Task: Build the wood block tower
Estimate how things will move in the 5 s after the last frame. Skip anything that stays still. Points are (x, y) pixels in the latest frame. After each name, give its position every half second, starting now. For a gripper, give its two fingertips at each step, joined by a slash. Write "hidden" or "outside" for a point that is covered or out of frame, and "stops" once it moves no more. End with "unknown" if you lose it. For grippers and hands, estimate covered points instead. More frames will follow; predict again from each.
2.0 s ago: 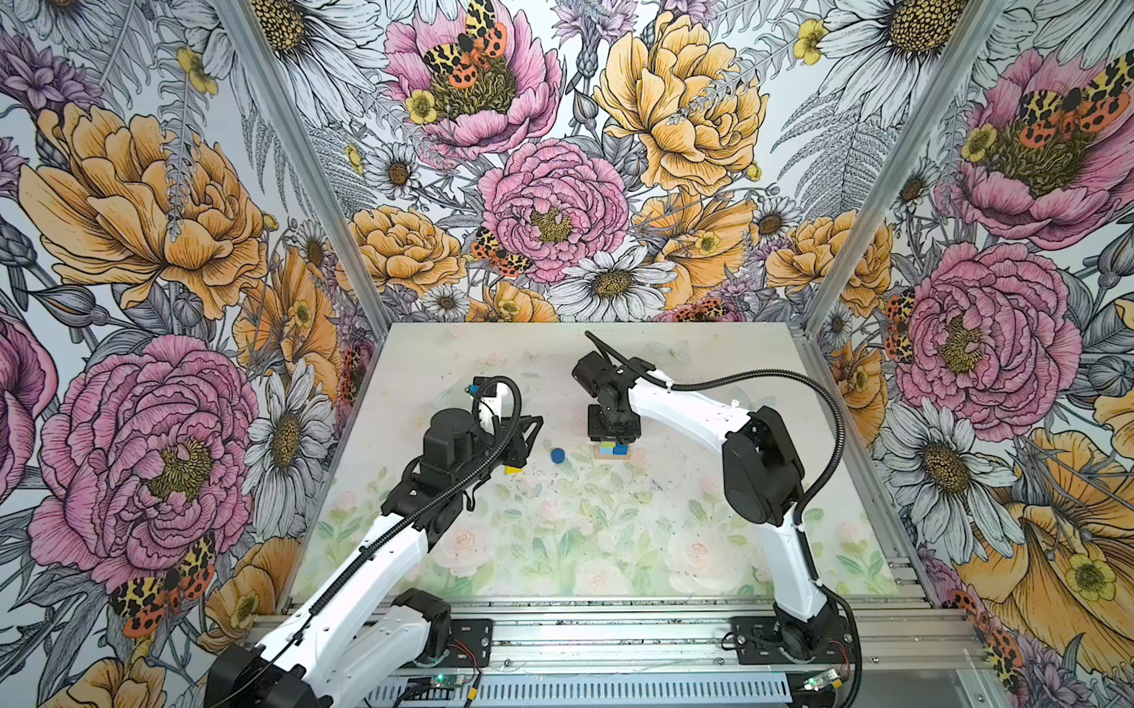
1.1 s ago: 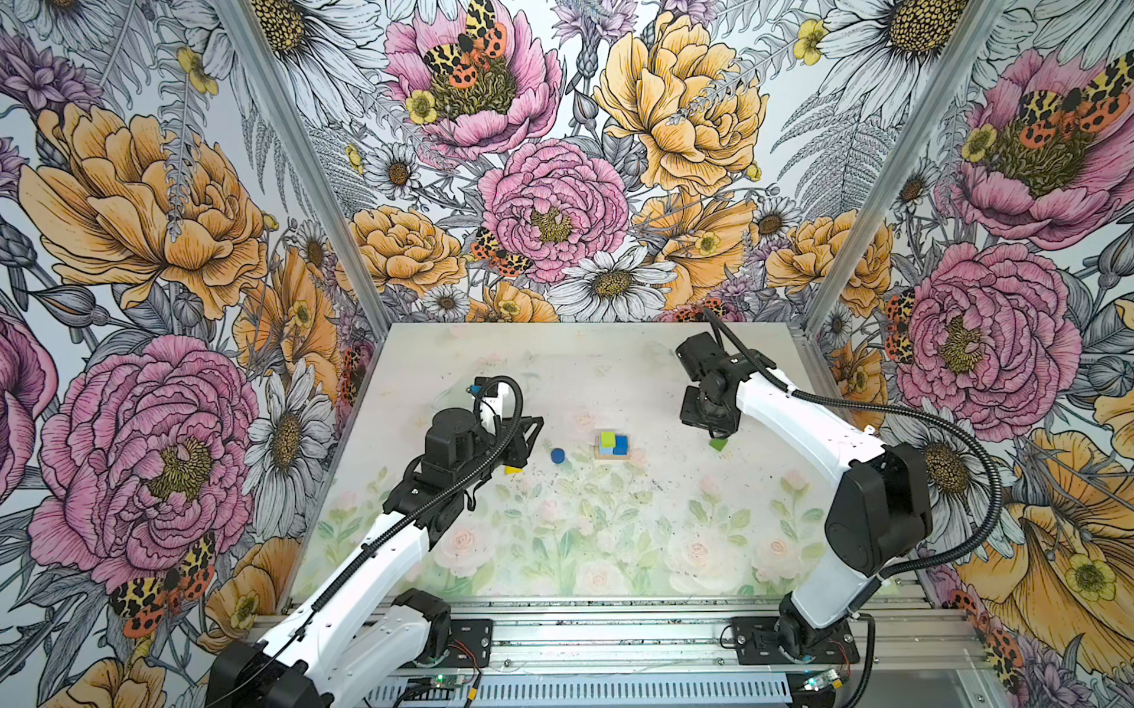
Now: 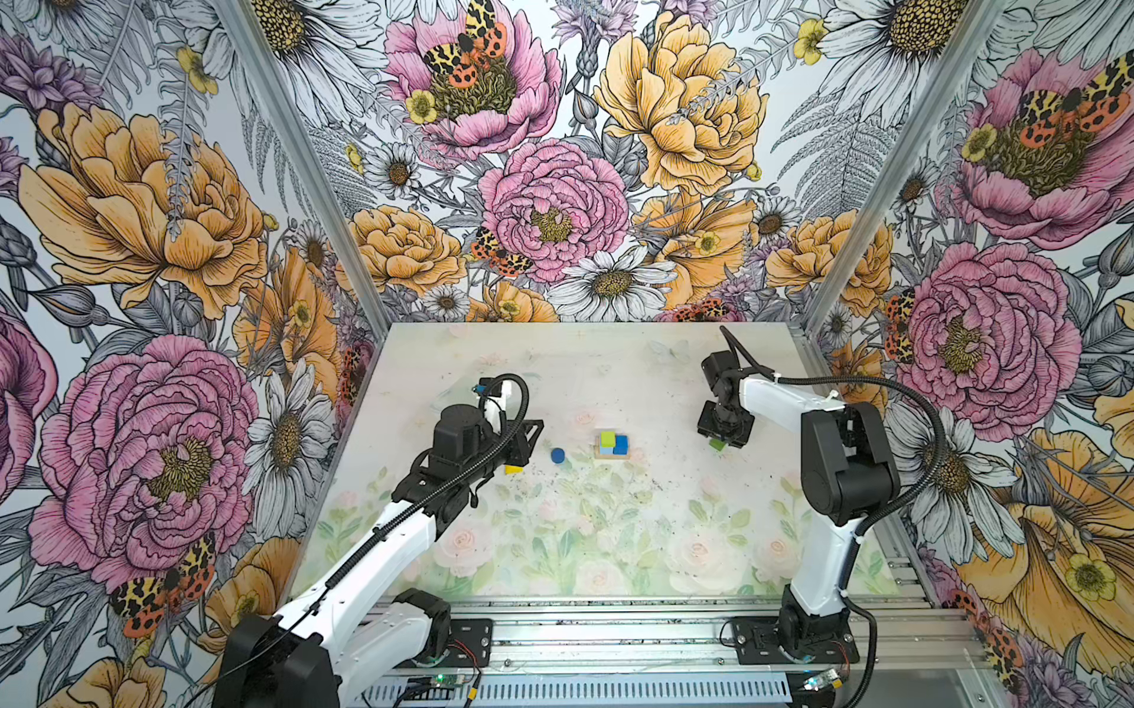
dark green wooden block: (718, 442) (719, 442) (701, 439) (674, 437) (640, 436) (627, 434) stops
robot's right gripper: (710, 435)/(732, 443) (714, 439)/(727, 444) (708, 440)/(719, 444) (669, 432)/(681, 434) (631, 429)/(643, 429) (622, 428)/(634, 428) stops

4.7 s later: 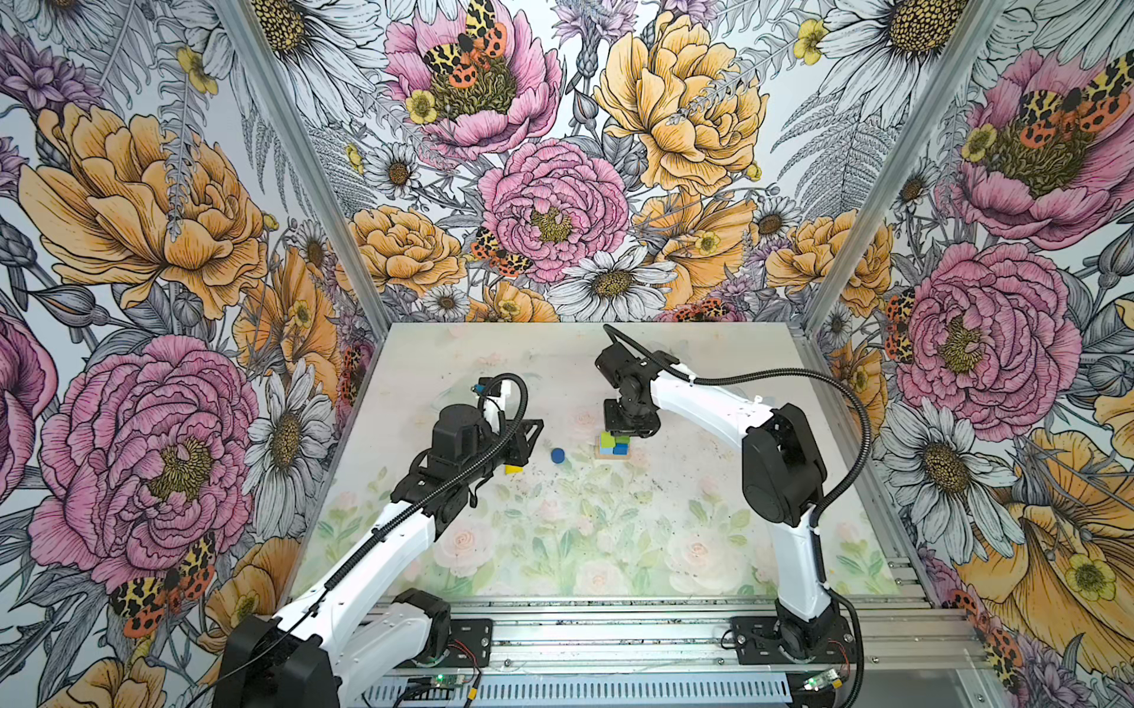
robot's left gripper: (533, 423)/(542, 424) (533, 423)/(543, 424) (533, 423)/(543, 424) (554, 424)/(555, 425) (595, 450)/(595, 450) (607, 468)/(607, 468) (613, 465)/(614, 465) (614, 463)/(615, 463) stops
robot's right gripper: (615, 433)/(629, 433) (615, 433)/(630, 433) (615, 433)/(630, 432) (633, 406)/(635, 406) (640, 394)/(640, 394) (625, 413)/(626, 413) (619, 417)/(620, 417) stops

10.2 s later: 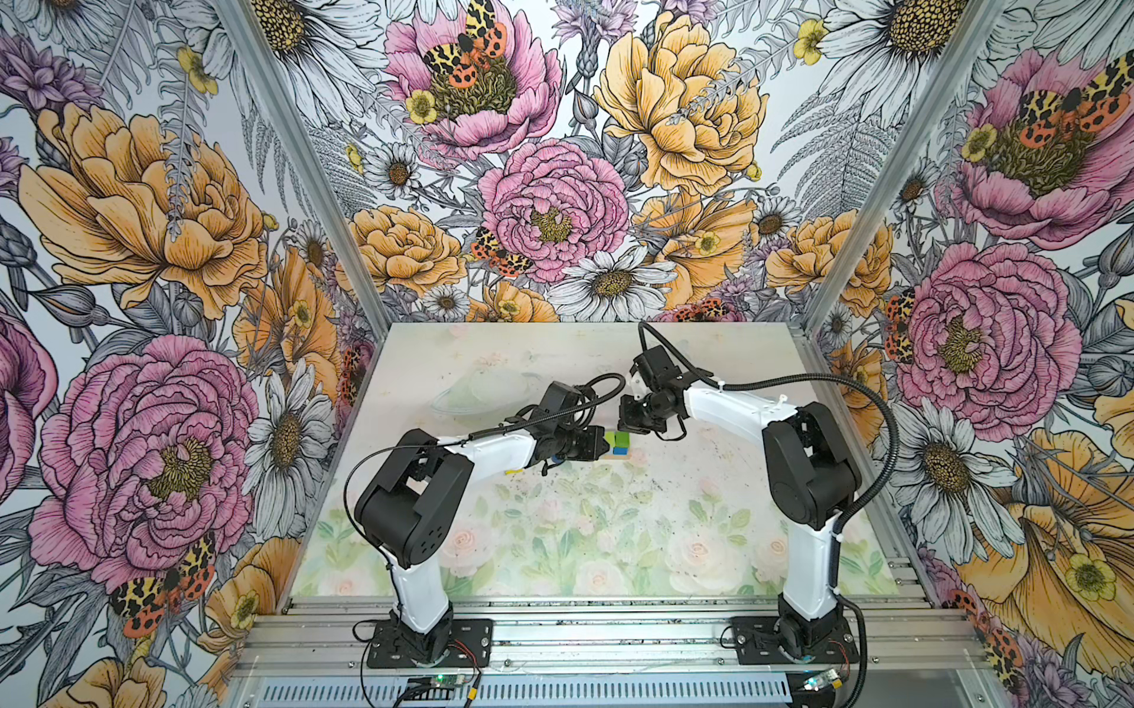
robot's left gripper: (608, 448)/(608, 448) (608, 448)/(608, 448) (607, 444)/(607, 444) (588, 426)/(589, 426) (589, 433)/(589, 433) (589, 436)/(590, 436) (589, 438)/(590, 438) (592, 438)/(593, 438) stops
robot's right gripper: (619, 428)/(620, 428) (620, 425)/(621, 425) (633, 404)/(634, 404) (647, 420)/(648, 420) (635, 431)/(636, 431) stops

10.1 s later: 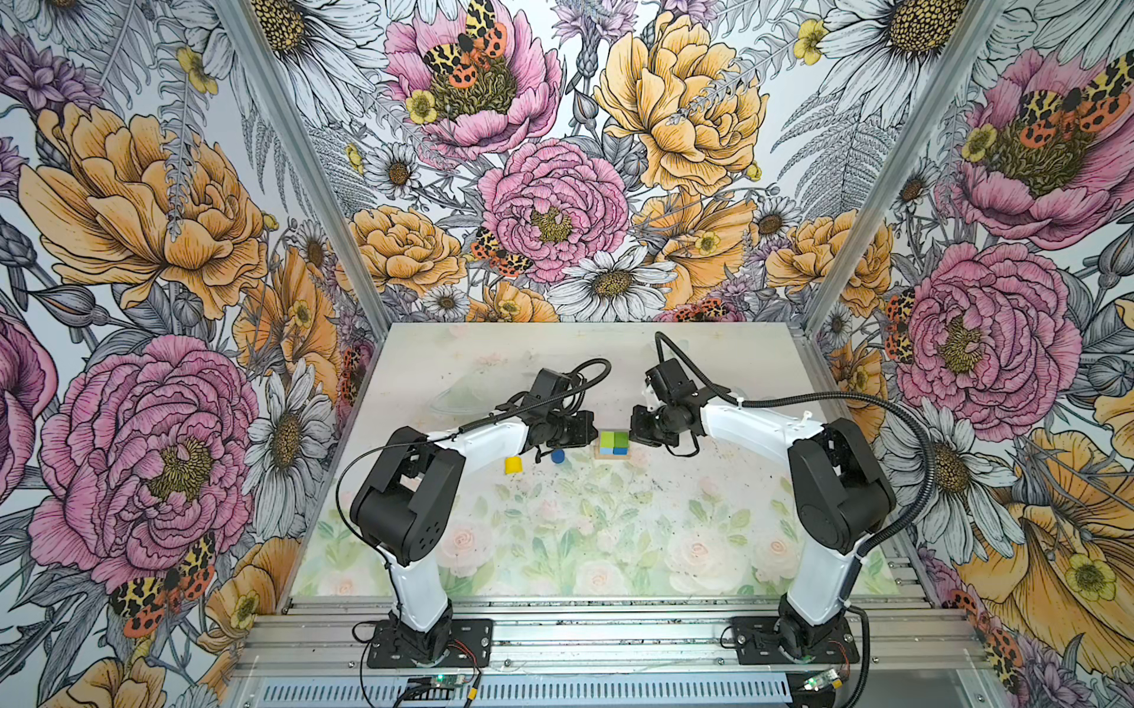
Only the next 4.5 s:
robot's left gripper: (597, 435)/(597, 435) (597, 443)/(597, 443) (597, 443)/(598, 443) (597, 443)/(597, 443) (588, 430)/(589, 430) (548, 428)/(562, 429) (534, 453)/(558, 454) (541, 452)/(569, 453) stops
robot's right gripper: (631, 437)/(631, 437) (631, 437)/(632, 437) (630, 434)/(631, 434) (630, 434)/(631, 434) (636, 430)/(636, 430) (645, 430)/(646, 430) (659, 431)/(668, 433) (668, 436)/(680, 439) stops

